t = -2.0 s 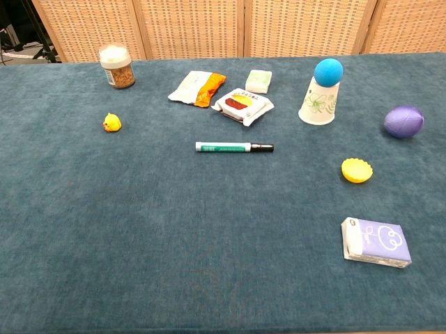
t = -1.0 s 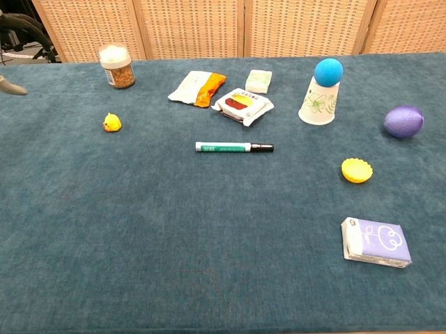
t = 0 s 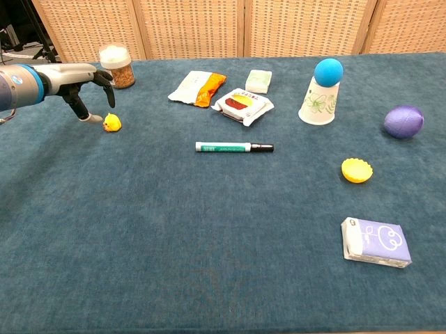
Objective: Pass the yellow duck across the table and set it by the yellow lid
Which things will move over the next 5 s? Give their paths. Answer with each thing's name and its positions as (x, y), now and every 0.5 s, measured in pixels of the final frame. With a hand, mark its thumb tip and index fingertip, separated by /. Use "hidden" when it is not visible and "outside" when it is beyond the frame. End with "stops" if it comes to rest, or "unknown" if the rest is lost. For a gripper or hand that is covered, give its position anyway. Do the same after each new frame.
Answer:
small yellow duck: (112, 123) (113, 123) (115, 117) (170, 136) (227, 168) (251, 187) (254, 190) stops
left robot hand: (101, 120)/(113, 106) (107, 125)/(117, 115) (109, 118)/(119, 109) (160, 136)/(178, 127) (218, 168)/(236, 159) (242, 188)/(268, 170) (185, 174)/(233, 102) (47, 117)/(74, 20) outside outside outside
right robot hand: outside outside outside outside outside outside outside outside outside (305, 183)/(277, 141) (252, 198)/(232, 165)

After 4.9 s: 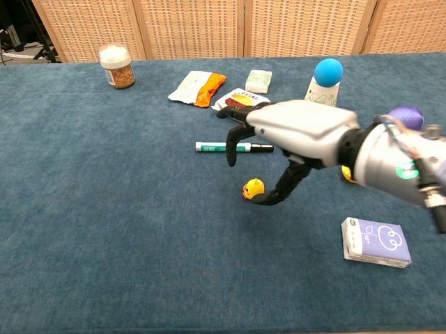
small yellow duck: (254, 190) (254, 190) (254, 190) (253, 190) (252, 187) (264, 173) (319, 132) (345, 152) (355, 156) (352, 162) (356, 165)
right robot hand: (253, 199)/(232, 165) (248, 196)/(231, 167) (254, 196)/(240, 170) (253, 199)/(242, 177) (252, 198)/(245, 180) (263, 184)/(256, 166) (318, 143)/(311, 125) (344, 161)/(337, 145) (354, 166)/(346, 150) (351, 172)/(344, 155) (354, 168)/(343, 152)

